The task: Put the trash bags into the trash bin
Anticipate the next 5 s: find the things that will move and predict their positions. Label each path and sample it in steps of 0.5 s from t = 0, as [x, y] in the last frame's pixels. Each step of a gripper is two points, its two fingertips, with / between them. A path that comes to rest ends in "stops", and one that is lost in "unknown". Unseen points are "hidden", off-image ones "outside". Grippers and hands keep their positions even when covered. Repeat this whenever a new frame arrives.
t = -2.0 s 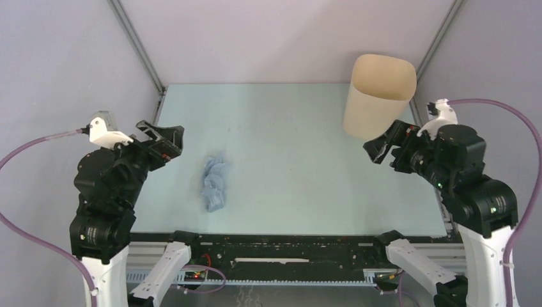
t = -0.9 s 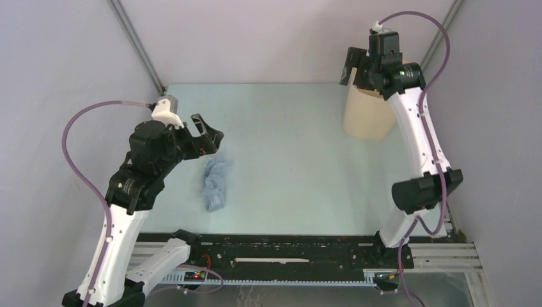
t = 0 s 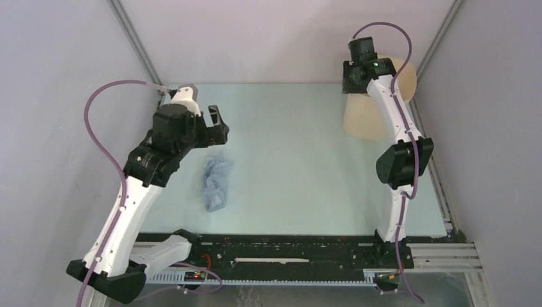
translucent blue plastic bag: [215, 182] [215, 182] [215, 182] [218, 182] [232, 176] [272, 176] [281, 194] [284, 193] [289, 189] [298, 187] [308, 184]
beige trash bin: [379, 98] [363, 116] [363, 121] [369, 121] stops
robot's left gripper: [200, 130]/[227, 127] [192, 137]/[219, 130] [202, 168]/[226, 160] [216, 175]/[225, 173] [238, 166]/[238, 166] [278, 172]/[278, 172] [288, 193]/[288, 193] [294, 195]/[294, 195] [299, 190]/[299, 190] [285, 191]/[305, 205] [281, 201]/[302, 201]
robot's right gripper: [346, 92]/[354, 92] [339, 106]/[339, 106] [341, 118]/[341, 118] [332, 122]/[349, 119] [306, 144]/[320, 138] [299, 163]/[313, 159] [314, 167]/[332, 168] [309, 176]/[326, 182] [308, 176]/[317, 180] [315, 174]/[315, 174] [318, 168]/[318, 168]

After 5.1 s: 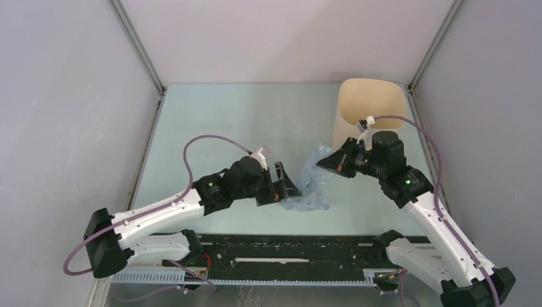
translucent blue plastic bag: [311, 183] [306, 174] [288, 166] [279, 189] [273, 197] [270, 197] [271, 194] [275, 190] stops
robot's left gripper: [282, 199]/[301, 193] [288, 191]/[288, 191] [263, 141]/[263, 141] [253, 199]/[253, 199] [253, 197]/[253, 197] [250, 198]/[250, 198] [244, 188]/[259, 189] [252, 207]/[270, 200] [266, 207]/[269, 205] [258, 213]/[265, 210] [263, 204]/[263, 204]
robot's right gripper: [318, 163]/[318, 163] [322, 163]/[322, 163] [320, 187]/[323, 187] [311, 192]/[321, 191] [293, 194]/[305, 187] [291, 201]/[302, 190] [293, 192]/[293, 192] [305, 199]/[305, 199] [302, 203]/[310, 202] [305, 215]/[315, 211] [306, 218]/[321, 210]

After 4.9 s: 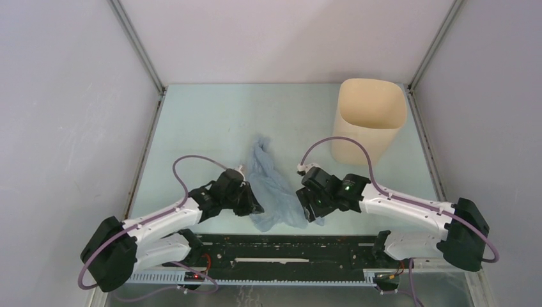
translucent blue plastic bag: [276, 191] [273, 188] [263, 182] [254, 117] [257, 190] [260, 183] [259, 182] [258, 182] [258, 181] [242, 92] [263, 171]
robot's left gripper: [262, 210]/[263, 210] [261, 202]/[261, 202] [247, 194]/[247, 194] [235, 108]/[235, 108] [228, 214]/[228, 214] [240, 194]/[240, 194] [236, 197]/[236, 197] [236, 199]/[236, 199] [235, 200]/[235, 200] [200, 85]/[200, 85] [220, 197]/[220, 197]
robot's right gripper: [307, 217]/[321, 209] [304, 220]/[316, 211] [299, 207]/[301, 206] [283, 140]/[283, 140] [303, 214]/[305, 212] [295, 212]/[308, 205] [293, 220]/[301, 215] [297, 212]/[309, 205] [302, 210]/[302, 210] [293, 87]/[293, 87] [313, 206]/[313, 206]

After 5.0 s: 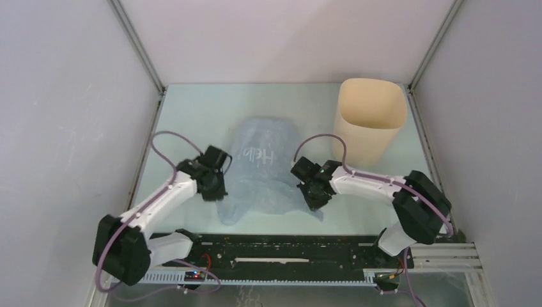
translucent blue plastic bag: [263, 171] [247, 97] [259, 147] [246, 100] [249, 137] [247, 159] [238, 170] [229, 173] [215, 173] [174, 185] [176, 186]
beige trash bin: [369, 120] [369, 120] [369, 120] [369, 120] [369, 120] [369, 120] [369, 120] [364, 125] [354, 133] [321, 136] [311, 143]
robot's left gripper: [220, 198]/[220, 198] [201, 105]/[201, 105] [226, 153]/[226, 153] [222, 133]/[222, 133] [229, 171]/[229, 171] [218, 166]/[218, 166] [214, 169]/[214, 169] [213, 167]/[213, 167] [191, 154]/[191, 154] [160, 140]/[160, 140] [167, 124]/[167, 124]
robot's right gripper: [313, 207]/[313, 207] [314, 109]/[314, 109] [296, 170]/[296, 170] [297, 147]/[297, 147] [292, 183]/[295, 182] [309, 160]/[330, 153] [331, 118]/[355, 115] [337, 122]/[345, 120] [317, 132]/[317, 132] [291, 145]/[291, 145] [279, 147]/[287, 142]

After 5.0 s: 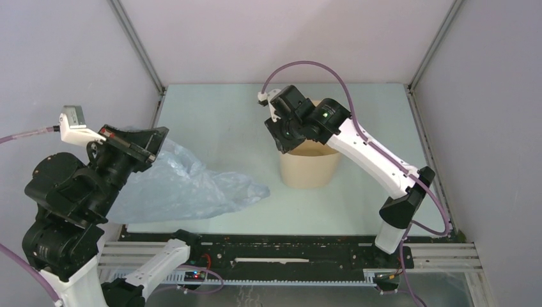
translucent blue plastic bag: [175, 187] [190, 177] [206, 170] [220, 167] [224, 139] [278, 117] [328, 122] [319, 123] [314, 108] [312, 107] [304, 115]
robot's left gripper: [167, 125]/[167, 125] [184, 122]/[184, 122] [206, 130]/[206, 130] [209, 123]/[209, 123] [217, 109]/[217, 109] [220, 91]/[210, 90] [237, 72]/[239, 62] [276, 105]/[284, 97] [272, 114]/[281, 107] [271, 111]/[286, 105] [258, 87]/[271, 74]
robot's right gripper: [280, 147]/[286, 142] [272, 136]/[291, 118] [239, 175]/[245, 147] [228, 172]/[242, 147] [228, 145]/[228, 145] [307, 101]/[307, 101] [335, 122]/[335, 122] [312, 111]/[312, 111] [293, 95]/[293, 95] [301, 87]/[301, 87] [286, 102]/[286, 102]

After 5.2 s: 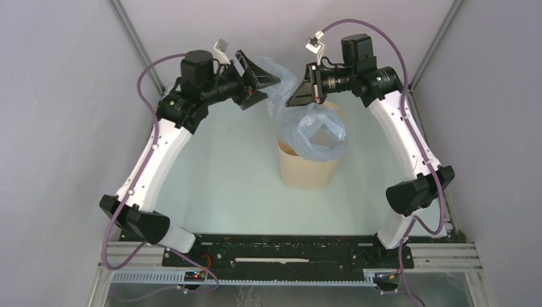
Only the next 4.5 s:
translucent blue plastic bag: [303, 117] [302, 117] [300, 115] [298, 116] [296, 116] [293, 118] [294, 120] [294, 122] [292, 125] [292, 130]
robot's left gripper: [267, 94]/[279, 79] [264, 94]/[272, 83] [261, 76]/[261, 76] [256, 74]/[256, 74] [256, 88]/[256, 88] [247, 101]/[247, 101] [249, 116]/[249, 116] [258, 115]/[258, 115] [272, 119]/[272, 119] [262, 130]/[262, 130]
robot's right gripper: [286, 104]/[286, 104] [285, 106]/[285, 106] [298, 103]/[312, 105] [333, 139]/[345, 141] [309, 127]/[320, 129] [301, 137]/[313, 138] [327, 111]/[349, 115] [328, 128]/[344, 128] [298, 140]/[312, 139] [323, 132]/[342, 133]

